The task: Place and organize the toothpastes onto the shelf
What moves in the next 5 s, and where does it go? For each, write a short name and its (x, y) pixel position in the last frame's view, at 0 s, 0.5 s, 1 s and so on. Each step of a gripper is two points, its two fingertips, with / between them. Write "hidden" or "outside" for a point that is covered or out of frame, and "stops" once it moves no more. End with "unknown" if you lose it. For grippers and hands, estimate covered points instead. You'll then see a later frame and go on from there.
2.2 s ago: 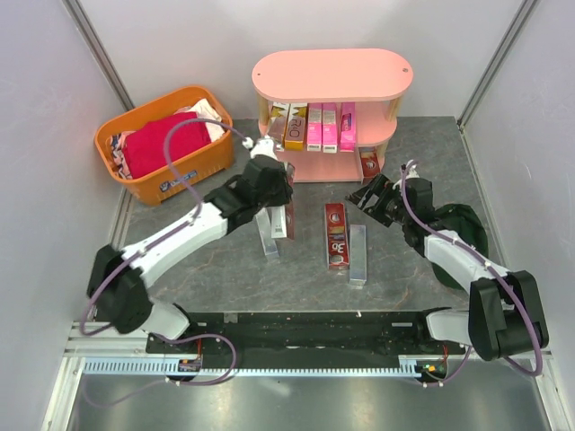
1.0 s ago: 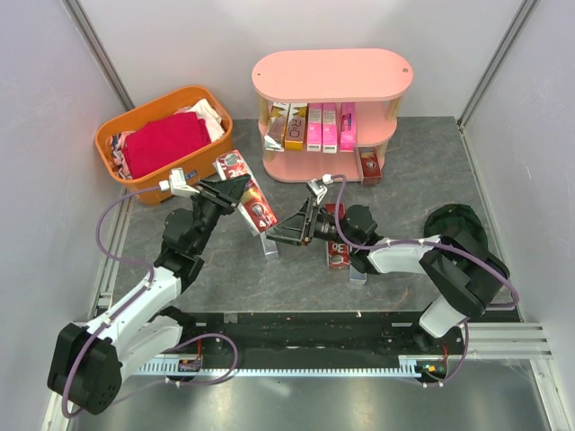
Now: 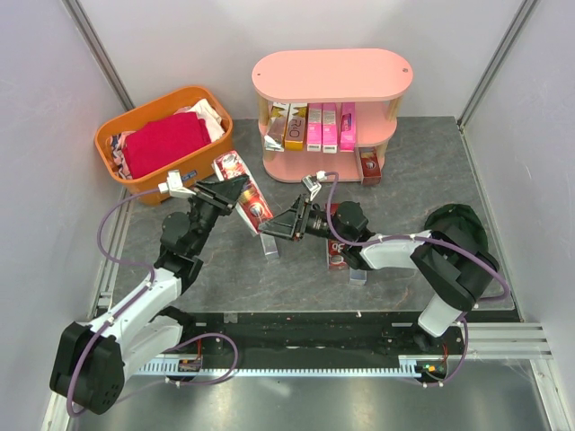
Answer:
red toothpaste box: (243, 192) (245, 192) (258, 197) (282, 194) (306, 182) (330, 170) (340, 162) (346, 155) stops
robot's left gripper: (243, 177)/(245, 174) (245, 178)/(247, 175) (239, 184)/(245, 172) (223, 180)/(235, 168) (222, 183)/(236, 170) (220, 182)/(235, 169) (219, 181)/(233, 168) (219, 180)/(234, 168) (219, 180)/(234, 168) (221, 180)/(236, 169) (238, 173)/(254, 165)
robot's right gripper: (259, 227)/(261, 230) (260, 225)/(261, 226) (270, 225)/(273, 227) (300, 236)/(306, 240) (319, 222)/(324, 226) (332, 192)/(337, 197) (340, 183)/(344, 190) (345, 176)/(348, 183) (347, 172)/(353, 187) (346, 176)/(354, 194) (343, 185)/(356, 200)

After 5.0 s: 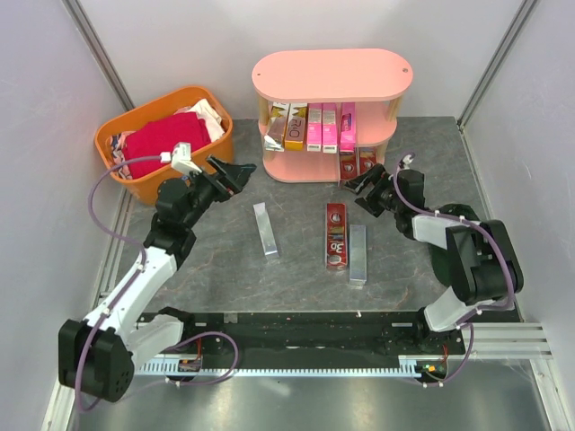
red toothpaste box: (337, 236) (333, 240) (325, 246) (319, 249) (316, 251) (319, 251) (319, 248) (309, 243) (286, 220) (265, 197) (267, 188)
robot's left gripper: (238, 173)/(254, 165) (268, 166)/(288, 164) (283, 200)/(304, 198) (288, 237)/(312, 232) (302, 230)/(325, 227) (316, 239)/(340, 242) (323, 237)/(337, 242) (311, 231)/(325, 235) (273, 171)/(286, 167) (259, 188)/(263, 179) (263, 179)/(263, 170)
robot's right gripper: (343, 185)/(356, 200) (320, 212)/(341, 221) (312, 228)/(335, 233) (308, 246)/(330, 248) (316, 229)/(338, 229) (343, 210)/(366, 212) (343, 212)/(368, 215) (343, 205)/(369, 208) (327, 200)/(351, 202) (282, 234)/(308, 224) (272, 237)/(300, 225)

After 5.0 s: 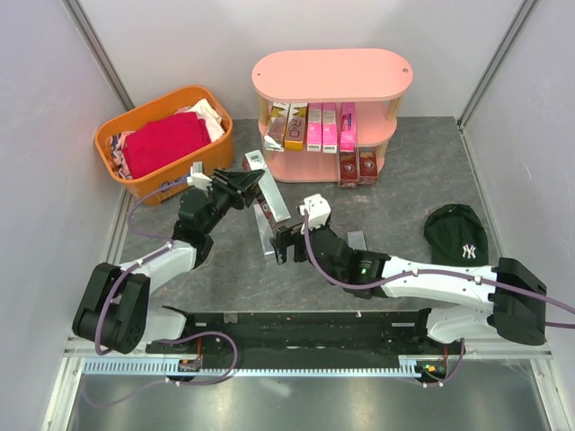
red toothpaste box: (267, 188) (268, 190) (268, 191) (277, 191) (291, 200) (304, 188) (312, 175) (326, 162) stops
robot's left gripper: (263, 179)/(262, 170) (267, 181)/(266, 172) (267, 186)/(264, 167) (246, 178)/(253, 162) (233, 180)/(243, 164) (233, 180)/(243, 164) (231, 180)/(241, 164) (232, 180)/(242, 165) (232, 179)/(242, 164) (233, 180)/(243, 165) (233, 180)/(249, 165)
robot's right gripper: (272, 238)/(300, 226) (273, 221)/(286, 216) (274, 221)/(287, 216) (293, 213)/(304, 212) (297, 220)/(306, 221) (309, 204)/(316, 208) (315, 192)/(319, 198) (328, 180)/(331, 187) (330, 178)/(331, 186) (329, 172)/(332, 189) (329, 187)/(336, 204)

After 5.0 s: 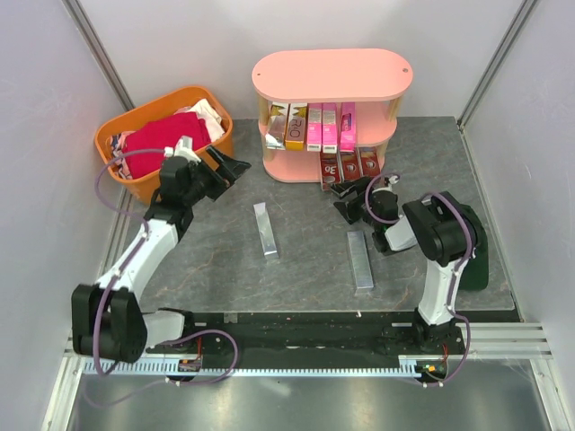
silver toothpaste box: (266, 231) (266, 231) (266, 230) (265, 222) (264, 215) (268, 203) (271, 198) (270, 203) (277, 205) (297, 204) (302, 186)
robot's left gripper: (233, 181)/(248, 165) (243, 198)/(265, 187) (260, 214)/(276, 209) (259, 214)/(270, 212) (253, 198)/(262, 195) (257, 181)/(259, 178) (261, 181)/(261, 176) (259, 183)/(257, 174) (224, 180)/(234, 167) (215, 189)/(230, 174) (220, 191)/(235, 177)
robot's right gripper: (329, 186)/(335, 203) (330, 183)/(346, 194) (334, 190)/(353, 200) (334, 191)/(353, 201) (311, 203)/(331, 209) (286, 219)/(301, 220) (278, 221)/(284, 222) (280, 224)/(284, 225) (286, 223)/(291, 226) (300, 219)/(306, 223) (303, 199)/(308, 203)

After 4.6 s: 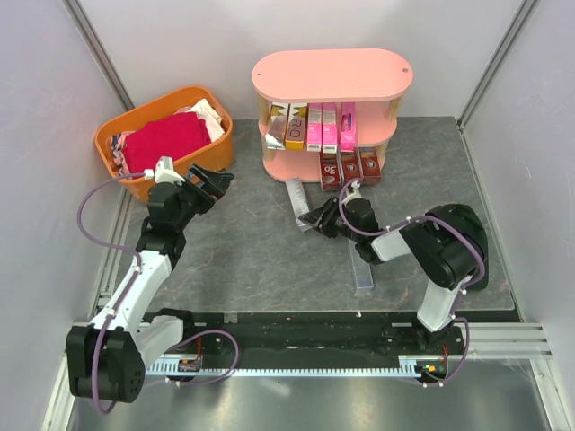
silver toothpaste box: (299, 204) (302, 184) (307, 174) (309, 171) (310, 169) (311, 167) (312, 163) stops
robot's left gripper: (215, 190)/(231, 175) (222, 192)/(237, 177) (259, 185)/(259, 185) (294, 200)/(294, 200) (308, 198)/(308, 198) (309, 201)/(309, 201) (311, 196)/(311, 196) (312, 193)/(312, 193) (305, 200)/(305, 200) (303, 194)/(305, 192) (302, 187)/(306, 184)
robot's right gripper: (302, 217)/(307, 221) (303, 198)/(309, 203) (305, 190)/(310, 195) (308, 187)/(312, 193) (309, 186)/(313, 192) (307, 182)/(314, 194) (306, 182)/(313, 195) (307, 187)/(314, 201) (308, 200)/(321, 212) (343, 224)/(367, 229) (346, 248)/(370, 250)

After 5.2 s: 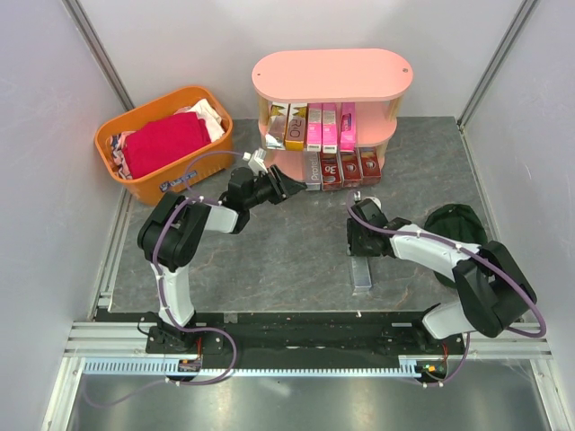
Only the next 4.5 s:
silver toothpaste box: (359, 261) (349, 238) (367, 192) (376, 165) (374, 161) (368, 162) (357, 163) (342, 164) (323, 170) (294, 195)
robot's left gripper: (301, 189)/(306, 186) (298, 179)/(308, 176) (321, 178)/(332, 180) (334, 177)/(348, 185) (348, 179)/(363, 190) (350, 181)/(359, 187) (335, 178)/(343, 182) (328, 179)/(335, 182) (300, 187)/(305, 189) (276, 213)/(281, 211)
robot's right gripper: (349, 252)/(362, 252) (341, 228)/(353, 229) (362, 179)/(372, 186) (383, 149)/(385, 159) (379, 145)/(379, 155) (374, 144)/(374, 160) (365, 144)/(367, 165) (365, 144)/(369, 163) (374, 136)/(381, 153) (376, 136)/(385, 153)

